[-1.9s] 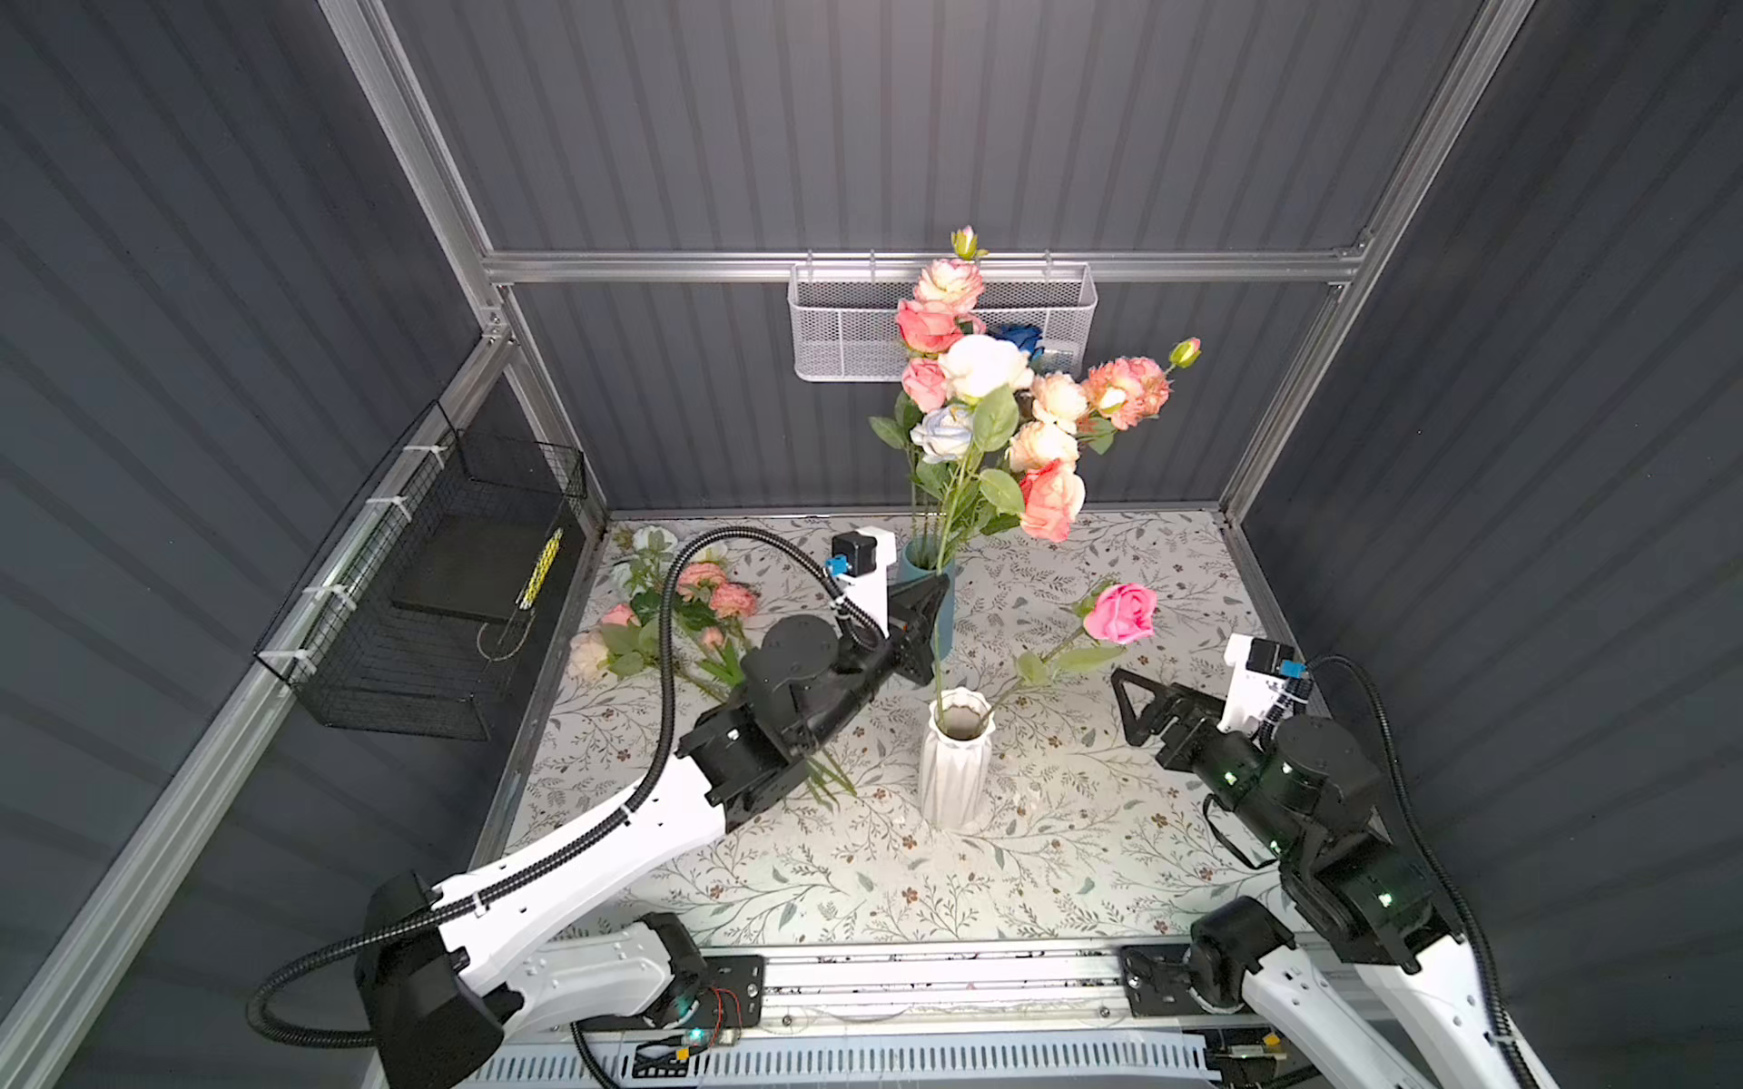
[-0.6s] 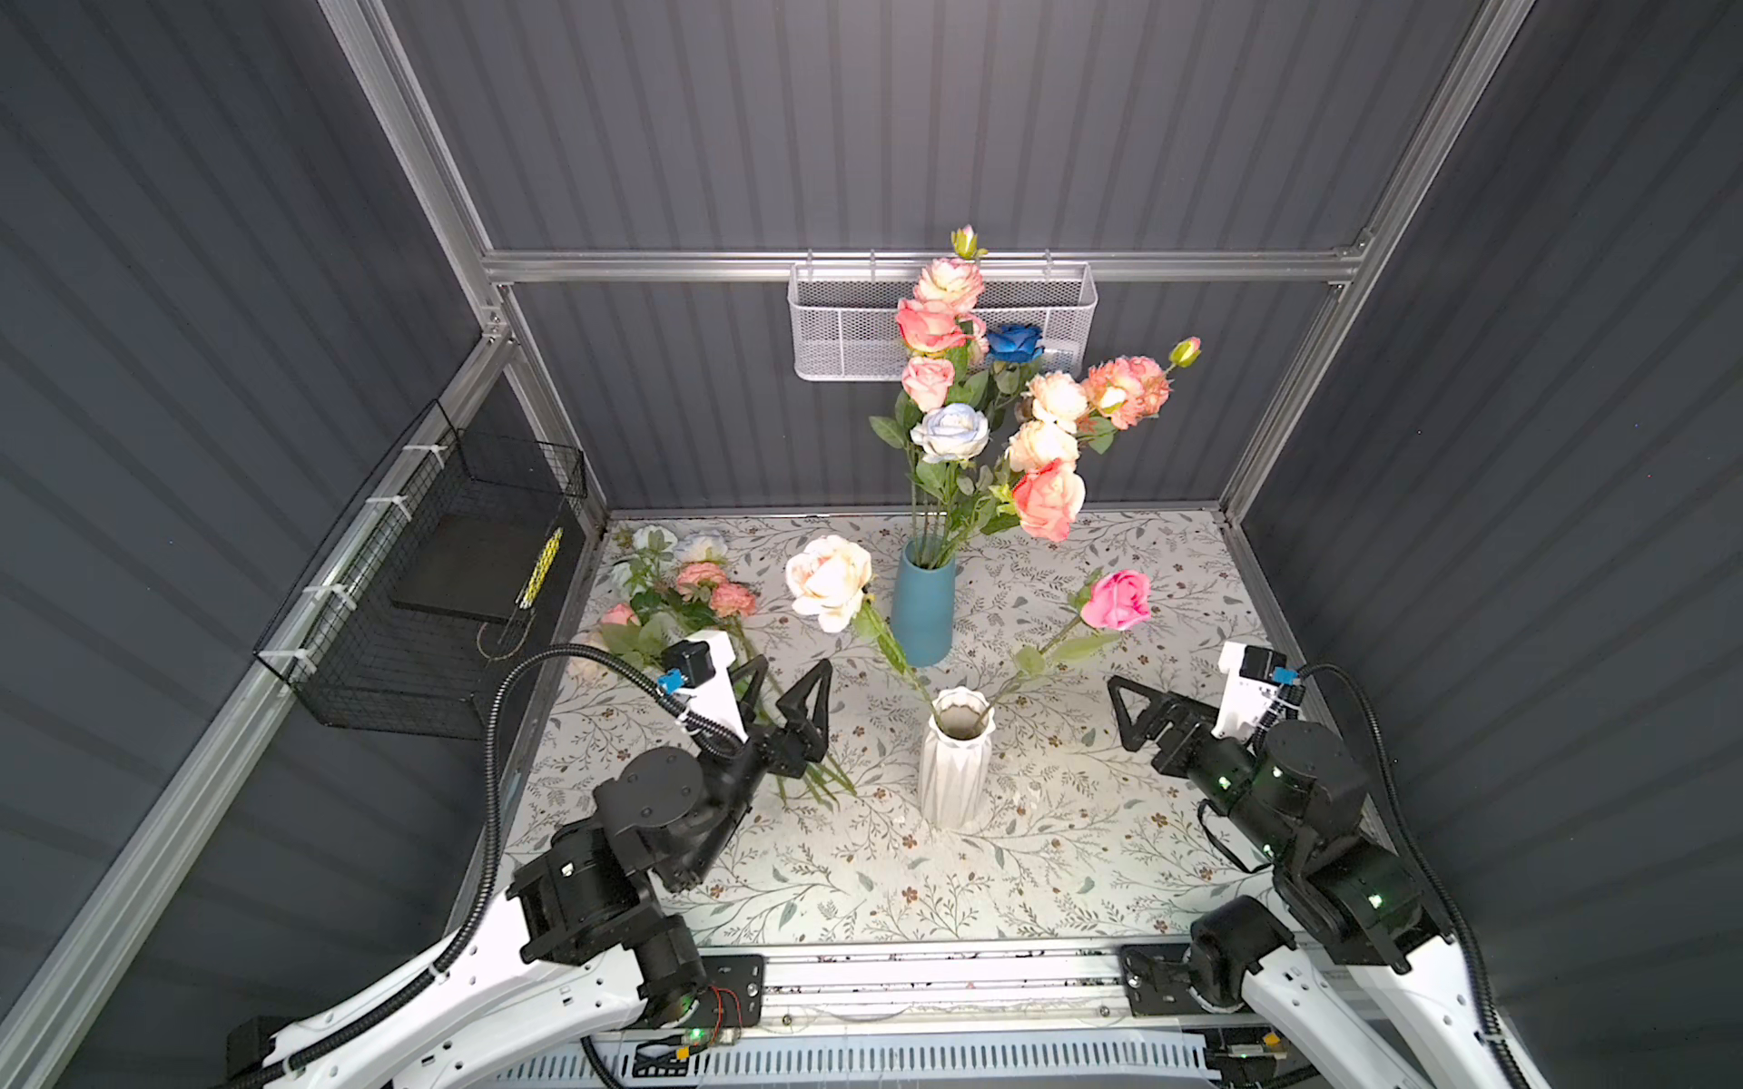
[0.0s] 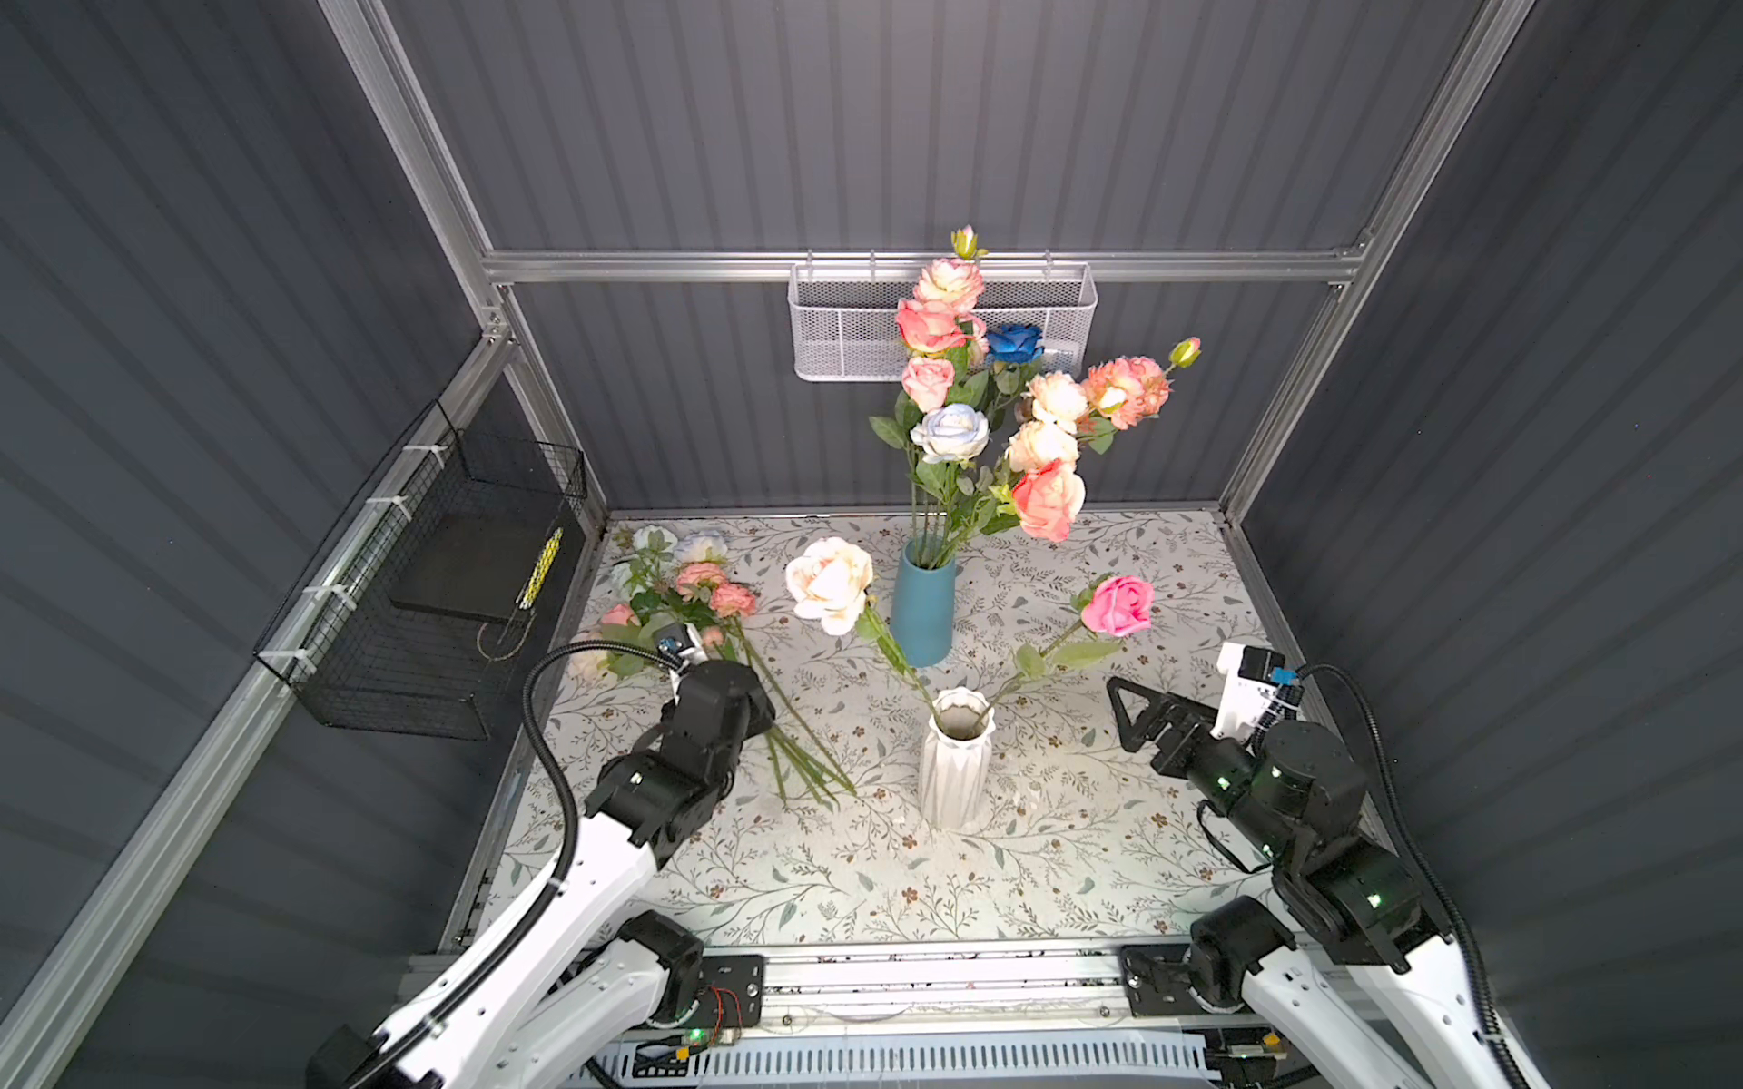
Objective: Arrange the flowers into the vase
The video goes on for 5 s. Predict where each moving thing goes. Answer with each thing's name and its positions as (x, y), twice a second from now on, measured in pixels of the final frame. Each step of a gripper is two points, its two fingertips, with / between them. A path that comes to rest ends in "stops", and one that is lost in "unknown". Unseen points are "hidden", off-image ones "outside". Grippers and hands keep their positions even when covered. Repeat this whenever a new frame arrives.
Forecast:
peach peony spray: (746, 653) (746, 653) (746, 653) (746, 648) (718, 550) (617, 398) (569, 259) (731, 253) (985, 344) (1049, 426) (1049, 433)
robot's left gripper: (708, 692)/(753, 673) (737, 697)/(753, 683) (759, 670)/(772, 660) (766, 662)/(767, 660) (754, 595)/(755, 594) (689, 488)/(692, 487) (581, 353)/(584, 353) (790, 370)/(792, 371) (998, 491)/(1000, 493) (1028, 556)/(1031, 558) (1022, 547)/(1024, 549)

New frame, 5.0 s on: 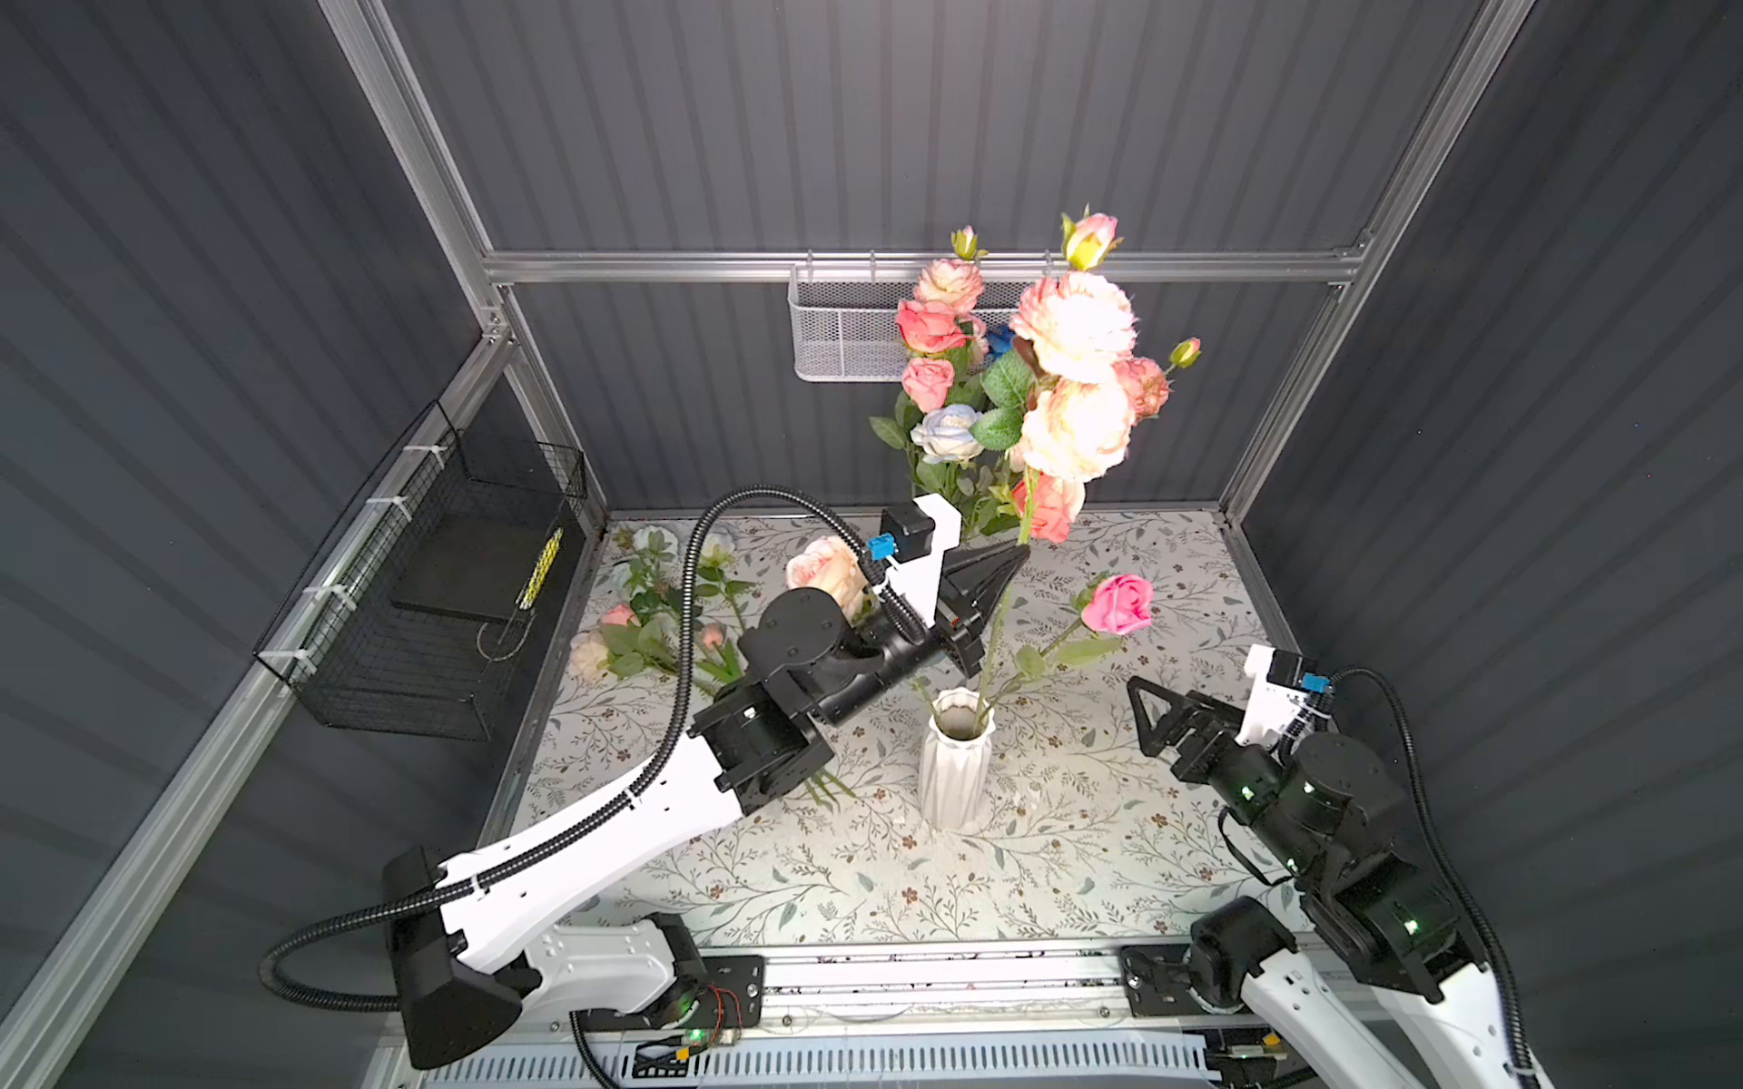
peach peony spray: (1049, 433) (1043, 450) (1024, 518) (999, 599) stops
pale pink rose: (684, 694) (684, 694) (684, 694) (684, 694) (684, 694) (684, 694) (684, 694) (684, 694) (689, 674) (701, 638) (728, 627)
dusty pink rosebud stem: (700, 686) (700, 686) (700, 686) (700, 686) (700, 686) (700, 686) (700, 686) (700, 686) (710, 672) (728, 644) (761, 634)
robot's left gripper: (1022, 547)/(1024, 549) (1016, 551)/(1018, 553) (979, 544)/(1026, 581) (918, 504)/(990, 559) (731, 535)/(808, 565) (696, 626)/(760, 614) (692, 665)/(731, 644) (682, 688)/(700, 668) (700, 690)/(710, 678) (738, 614)/(740, 612) (739, 621)/(773, 601)

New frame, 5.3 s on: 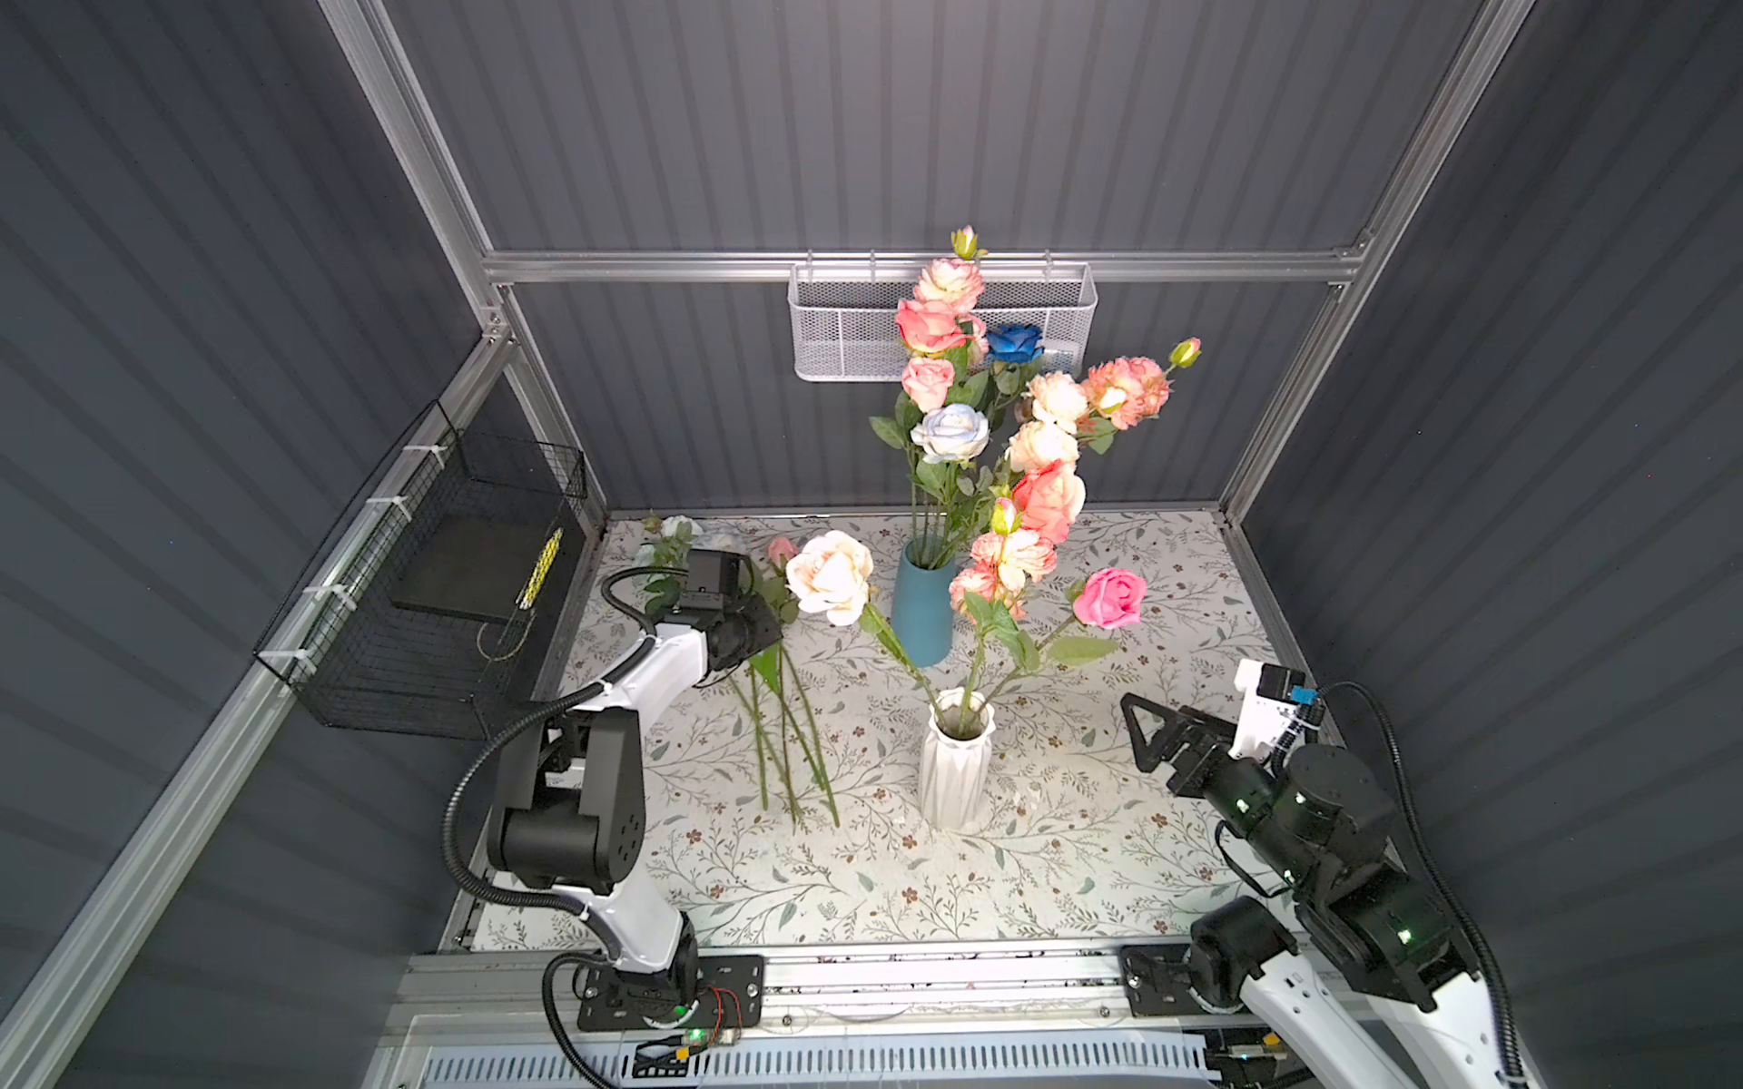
pale pink rose: (754, 656) (754, 659) (752, 663) (749, 667) (746, 664) (727, 577) (612, 444) (598, 382) (619, 373) (641, 380) (654, 383)
robot's left gripper: (750, 638)/(776, 624) (793, 660)/(810, 652) (787, 678)/(808, 669) (782, 680)/(801, 671) (784, 690)/(793, 686) (767, 628)/(770, 627) (715, 529)/(718, 529) (722, 524)/(725, 525) (760, 559)/(762, 562) (776, 583)/(777, 587) (775, 577)/(776, 581)
robot's right gripper: (1124, 697)/(1177, 709) (1122, 697)/(1175, 709) (1122, 698)/(1175, 710) (1123, 698)/(1176, 710) (1124, 698)/(1176, 710) (1122, 697)/(1174, 710) (1097, 675)/(1125, 660) (1056, 703)/(1049, 634) (757, 702)/(776, 648) (760, 660)/(772, 604) (745, 680)/(749, 664)

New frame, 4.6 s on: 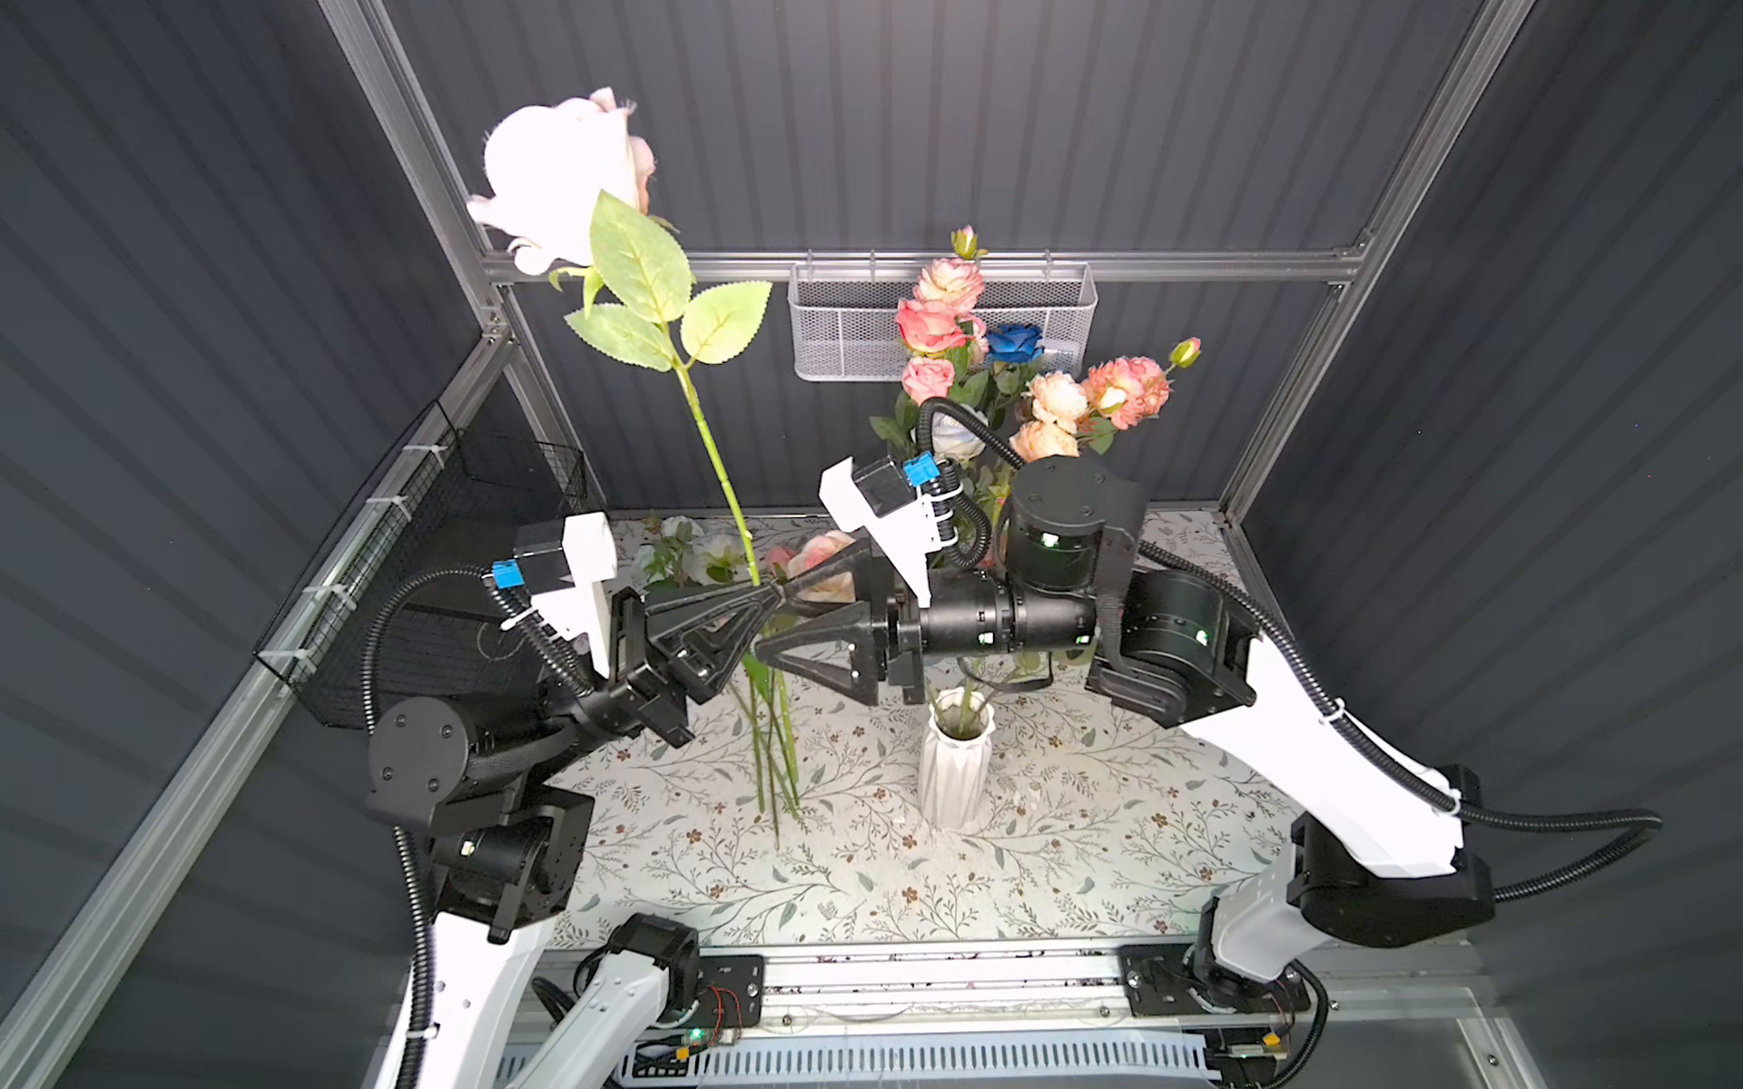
pale pink rose: (645, 381) (656, 384) (920, 408) (967, 397) (920, 479) (956, 568) stops
pale blue flower spray: (705, 629) (705, 629) (705, 629) (705, 629) (705, 629) (705, 629) (705, 629) (702, 629) (673, 584) (623, 460) (621, 370)
robot's left gripper: (777, 583)/(778, 586) (774, 563)/(780, 587) (711, 562)/(759, 626) (709, 598)/(769, 638) (711, 620)/(773, 644) (712, 652)/(767, 641) (698, 701)/(734, 675) (706, 692)/(731, 671) (705, 660)/(706, 658) (672, 571)/(674, 569) (655, 523)/(658, 524)
robot's right gripper: (758, 660)/(768, 608) (751, 682)/(752, 678) (898, 674)/(901, 669) (943, 622)/(947, 618) (930, 667)/(936, 661) (951, 700)/(997, 658) (1003, 712)/(1038, 670) (1022, 715)/(1055, 672) (1024, 716)/(1057, 674) (1023, 710)/(1057, 653) (873, 712)/(897, 639)

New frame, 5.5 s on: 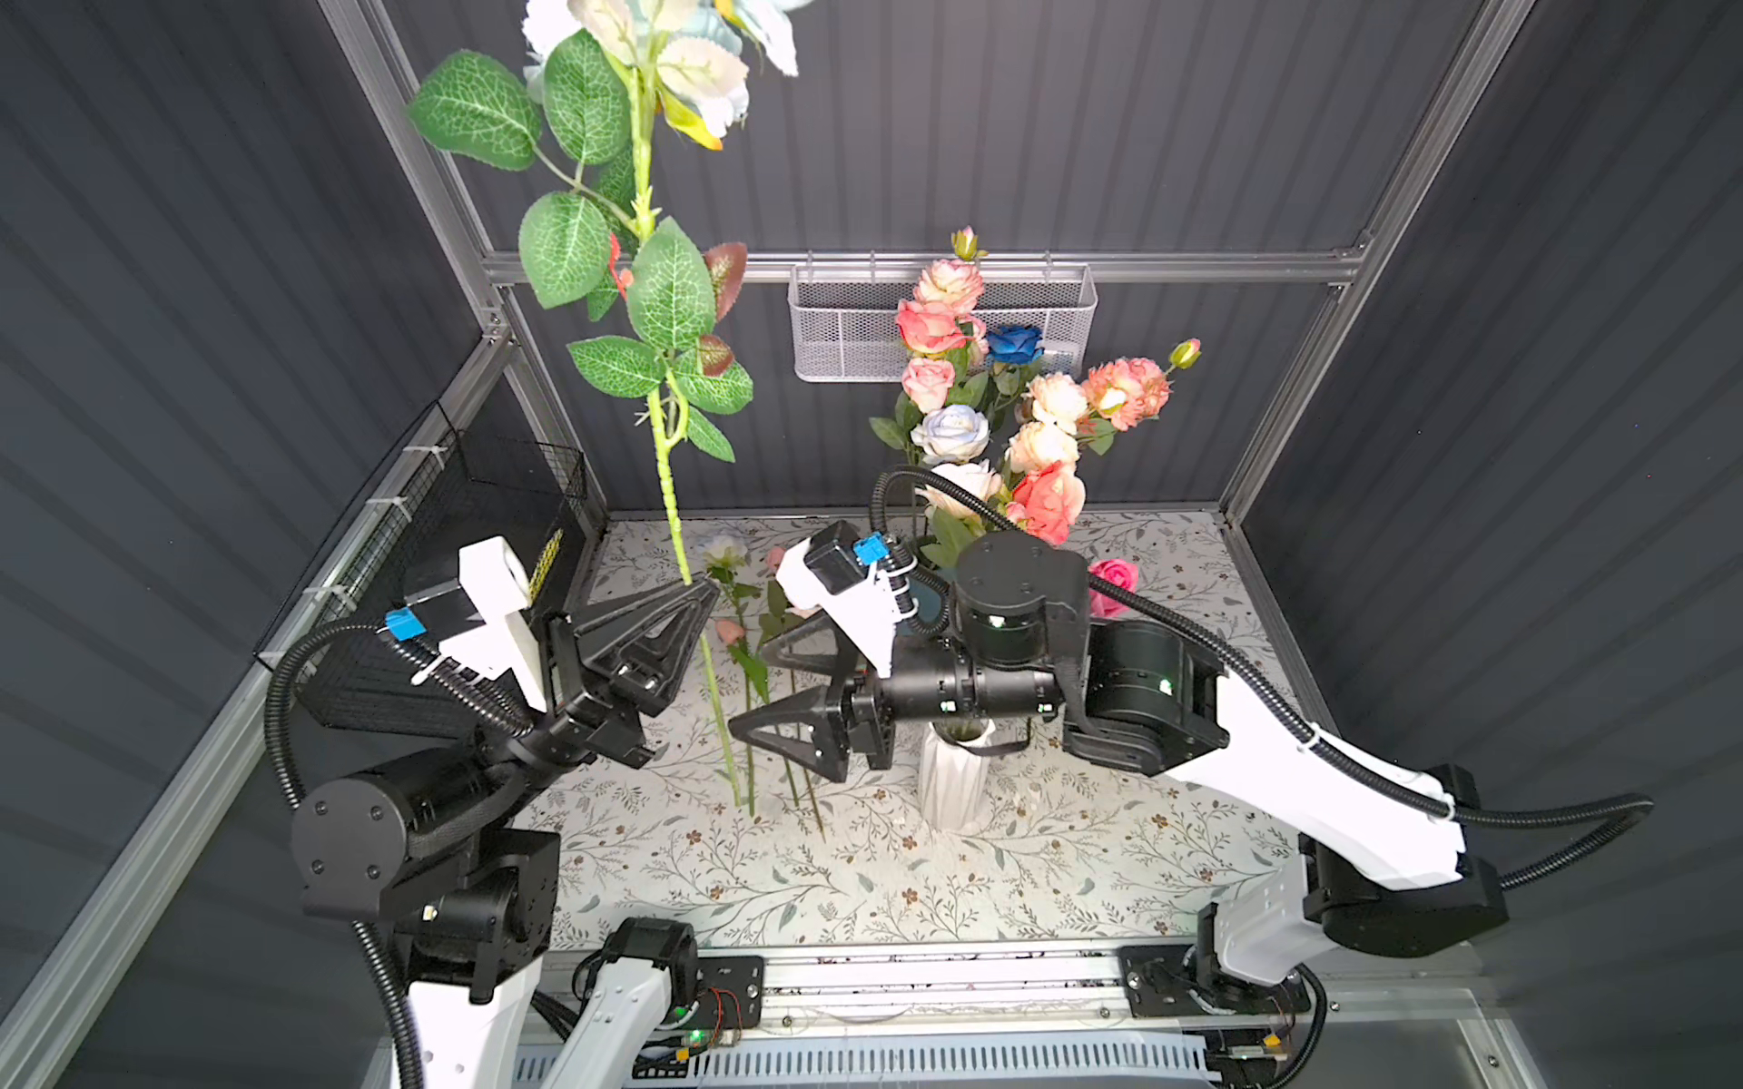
pale blue flower spray: (632, 299) (657, 308) (887, 297) (1100, 304) (989, 384) (940, 475) (911, 522) stops
pink tulip: (757, 697) (757, 697) (757, 697) (757, 697) (757, 697) (757, 697) (757, 697) (757, 697) (757, 697) (759, 697) (717, 641)
robot's left gripper: (712, 574)/(713, 577) (722, 577)/(722, 580) (670, 545)/(713, 602) (644, 607)/(709, 613) (649, 616)/(715, 617) (677, 643)/(738, 618) (715, 694)/(754, 673) (747, 694)/(780, 679) (750, 683)/(772, 674) (757, 677)/(761, 676) (720, 618)/(724, 616)
robot's right gripper: (734, 734)/(759, 660) (705, 699)/(711, 679) (818, 689)/(820, 684) (955, 638)/(959, 633) (947, 658)/(950, 655) (950, 717)/(991, 682) (985, 737)/(1020, 701) (996, 742)/(1029, 705) (1017, 742)/(1050, 708) stops

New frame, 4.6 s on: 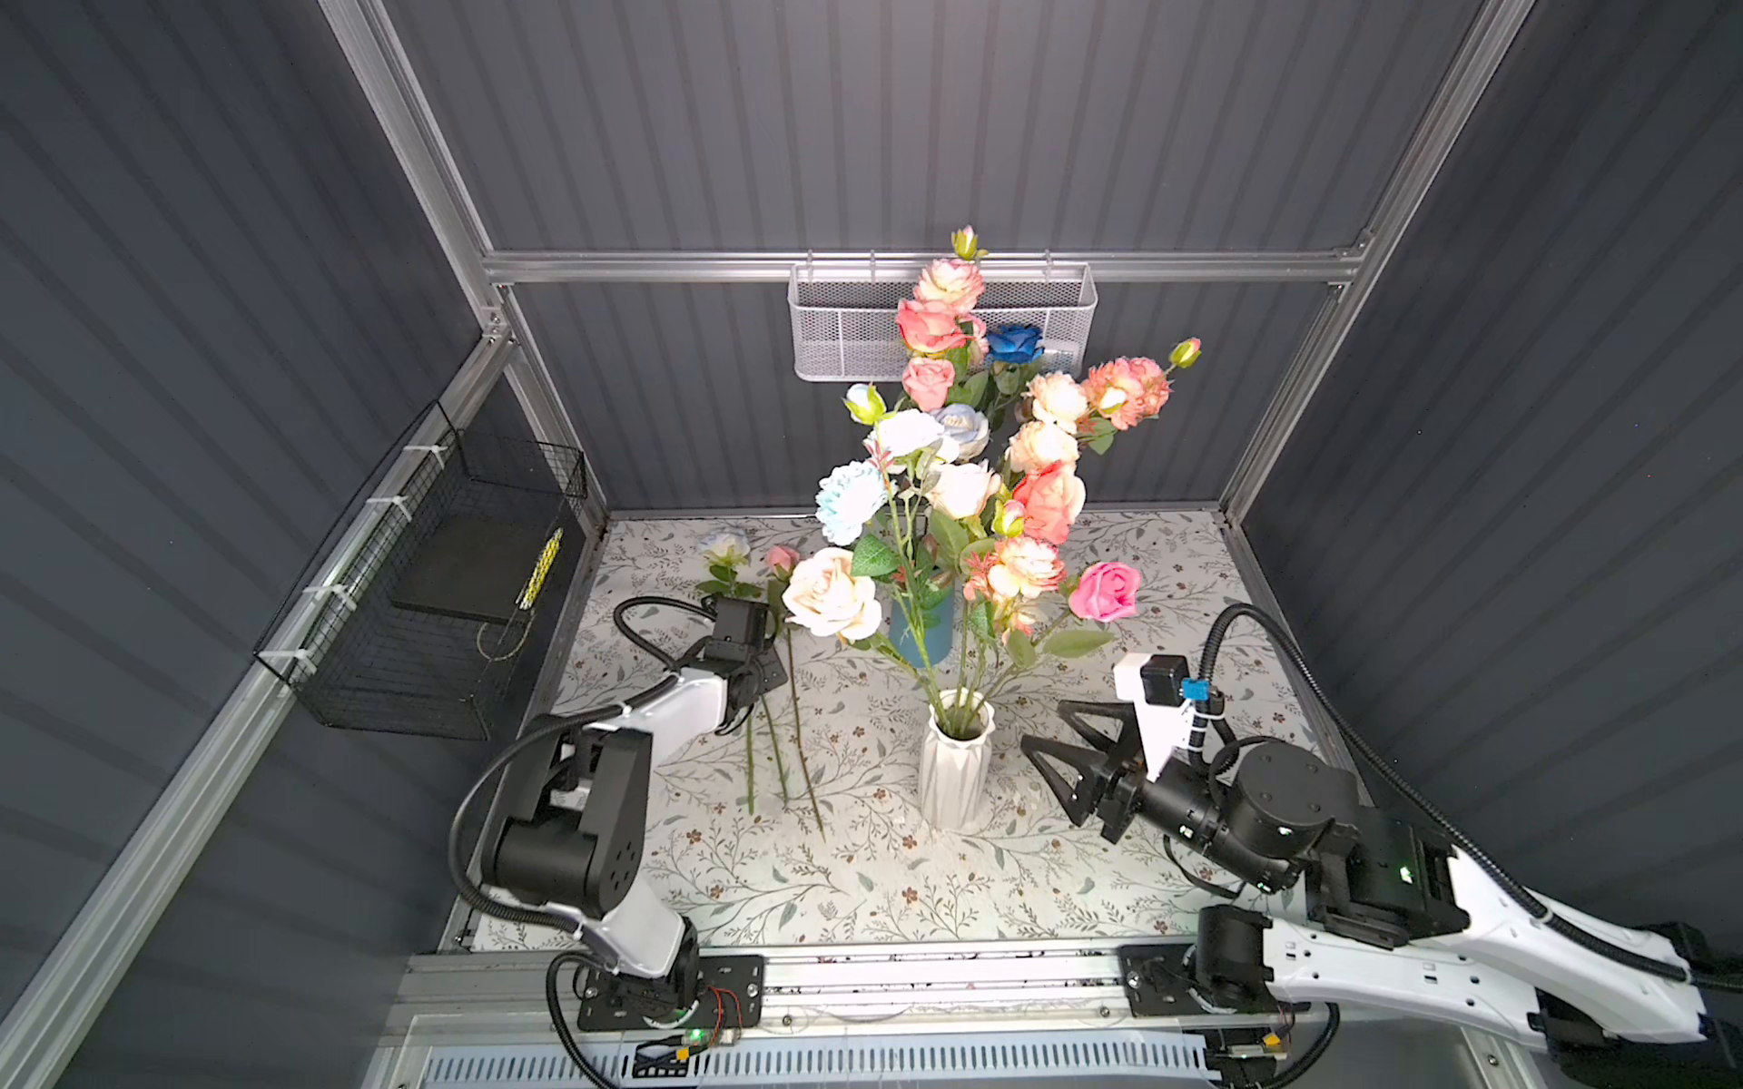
pink tulip: (760, 697) (703, 623) (671, 575) (693, 578) (747, 573) (943, 544) (950, 585) (946, 628) (953, 689) stops
robot's left gripper: (753, 668)/(756, 667) (705, 614)/(708, 612) (682, 573)/(685, 574) (727, 604)/(729, 607) (718, 582)/(741, 651) (669, 618)/(728, 639) (675, 651)/(739, 650) (687, 654)/(751, 649) (707, 658)/(768, 644) (717, 701)/(765, 681) (755, 660)/(788, 648)
robot's right gripper: (1021, 741)/(1056, 707) (1024, 744)/(1056, 696) (943, 737)/(970, 667) (746, 729)/(771, 659) (754, 701)/(756, 696) (927, 666)/(930, 662) (952, 664)/(956, 661) (939, 694)/(975, 666) (972, 712)/(1015, 671) (998, 732)/(1033, 687) (1014, 738)/(1048, 692)

